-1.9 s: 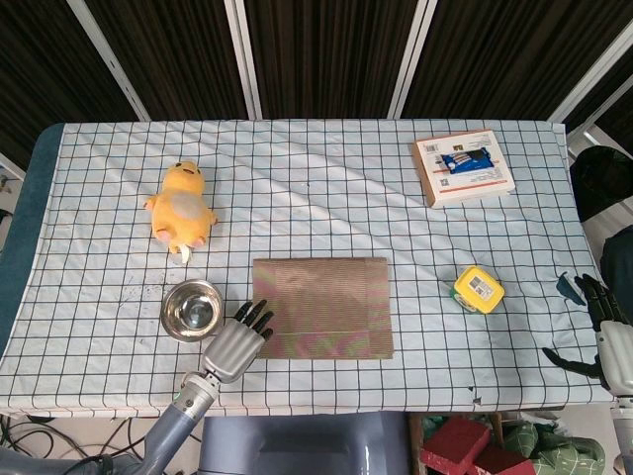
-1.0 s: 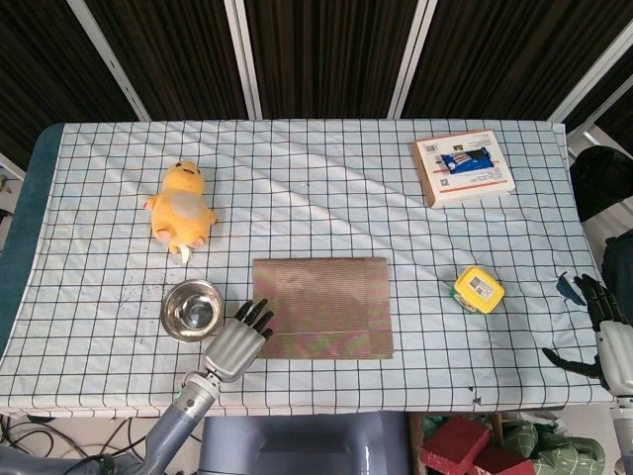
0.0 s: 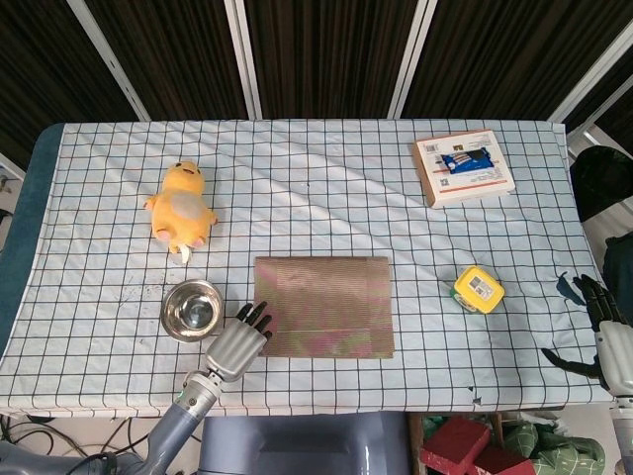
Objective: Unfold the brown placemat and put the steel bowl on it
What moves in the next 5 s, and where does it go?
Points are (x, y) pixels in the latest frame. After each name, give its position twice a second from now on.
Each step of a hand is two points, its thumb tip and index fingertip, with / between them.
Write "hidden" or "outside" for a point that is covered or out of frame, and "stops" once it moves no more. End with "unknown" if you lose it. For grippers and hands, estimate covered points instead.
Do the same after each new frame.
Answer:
brown placemat: (323, 307) (324, 307) (324, 307) (321, 306) (320, 290) (321, 270) stops
left robot hand: (254, 346)/(251, 304) (257, 341)/(253, 305) (267, 320)/(263, 295) (272, 252)/(268, 243) (266, 201)/(262, 189) (243, 208)/(210, 155) (215, 228)/(171, 164) (130, 291)/(110, 220) (100, 329)/(85, 256) (101, 324)/(83, 251) (97, 317)/(74, 244)
right robot hand: (542, 349)/(574, 277) (542, 349)/(574, 277) (543, 349)/(575, 277) (545, 348)/(580, 277) (545, 348)/(581, 278) (546, 348)/(581, 278) (546, 348)/(582, 278) (548, 348)/(583, 277) (537, 349)/(566, 276) (454, 336)/(446, 268) (399, 342)/(379, 280)

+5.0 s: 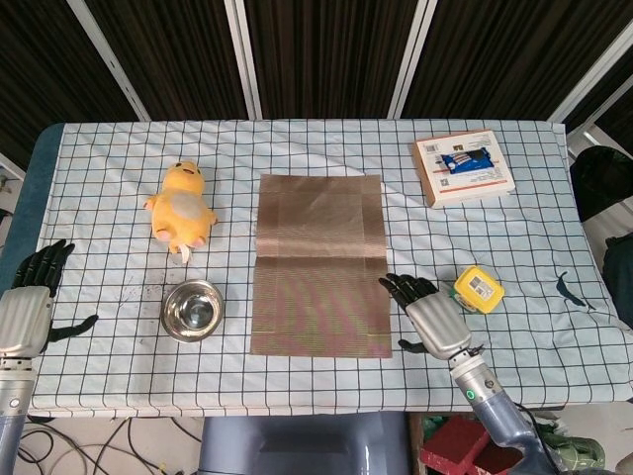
right robot hand: (399, 342)/(379, 280) (398, 347)/(373, 290) (394, 357)/(371, 300) (391, 360)/(369, 302) (387, 360)/(367, 304) (384, 352)/(366, 304) (385, 353)/(370, 319) (380, 351)/(367, 315) (383, 341)/(371, 315) (382, 341)/(377, 330) (379, 340)/(377, 334)

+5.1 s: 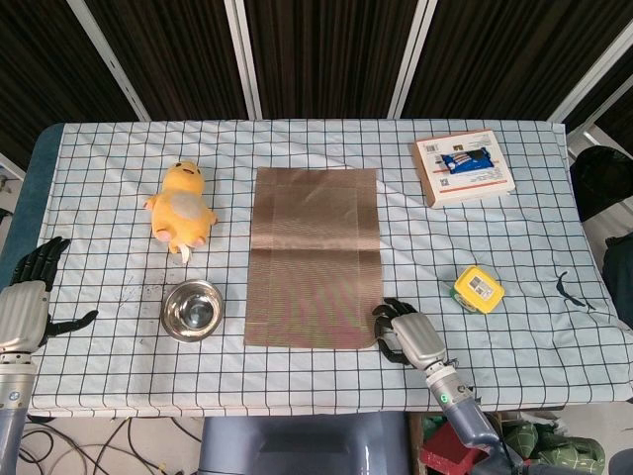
brown placemat: (315, 259) (315, 261) (330, 275) (349, 291) (365, 281) (379, 269) (385, 263) (391, 264) stops
left robot hand: (97, 312)/(70, 239) (98, 312)/(70, 239) (100, 312)/(72, 239) (101, 312)/(73, 239) (102, 312)/(74, 239) (102, 312)/(74, 240) (103, 314)/(75, 241) (109, 315)/(85, 242) (135, 305)/(124, 231) (180, 284)/(177, 210) (229, 261)/(217, 189)
right robot hand: (379, 339)/(377, 334) (381, 341)/(379, 336) (403, 349)/(401, 344) (434, 347)/(433, 342) (467, 291)/(466, 285) (483, 241)/(484, 236) (484, 229)/(490, 212) (502, 269)/(530, 202) (546, 308)/(584, 236) (565, 323)/(607, 250) (559, 324)/(605, 255)

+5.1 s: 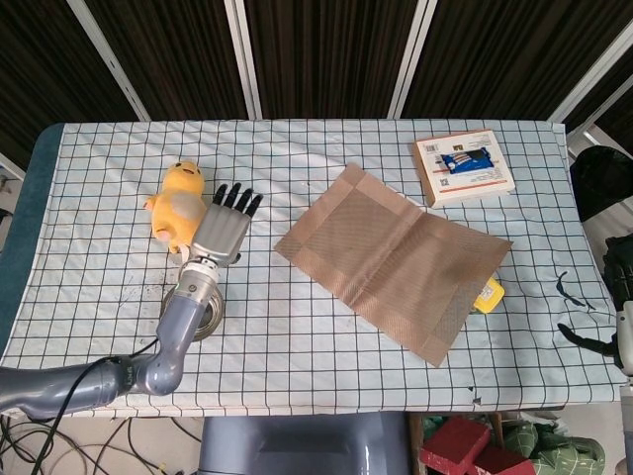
brown placemat: (391, 264) (391, 264) (391, 264) (391, 264) (393, 264) (396, 264) (394, 265) (383, 265) (381, 272) (370, 288) (344, 304)
left robot hand: (239, 256)/(225, 185) (253, 256)/(245, 191) (269, 252)/(257, 190) (278, 251)/(268, 194) (288, 249)/(278, 197) (292, 246)/(283, 213) (291, 244)/(284, 214) (281, 239)/(276, 212) (278, 260)/(276, 232) (271, 301)/(270, 272) (250, 331)/(251, 302)

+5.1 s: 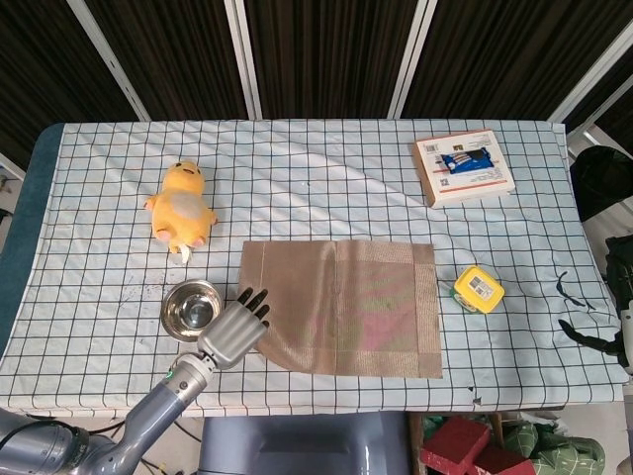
brown placemat: (339, 308) (329, 317) (321, 322) (317, 325) stops
steel bowl: (193, 311) (193, 311) (191, 310) (188, 310) (187, 310) (187, 310) (187, 310) (189, 307) (200, 292) (226, 280) (296, 300)
left robot hand: (246, 337)/(247, 308) (237, 354)/(239, 324) (225, 360)/(228, 329) (219, 361)/(224, 319) (203, 364)/(203, 299) (168, 360)/(157, 290) (156, 346)/(141, 283) (177, 336)/(167, 290) (191, 323)/(182, 282) (217, 313)/(208, 273) (283, 326)/(279, 286)

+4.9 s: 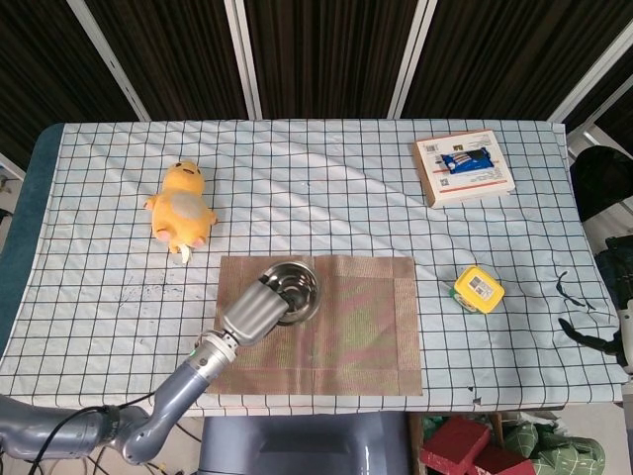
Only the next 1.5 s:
steel bowl: (289, 293) (310, 314) stops
left robot hand: (276, 320)/(271, 281) (289, 339)/(286, 289) (233, 331)/(223, 267) (169, 316)/(145, 249)

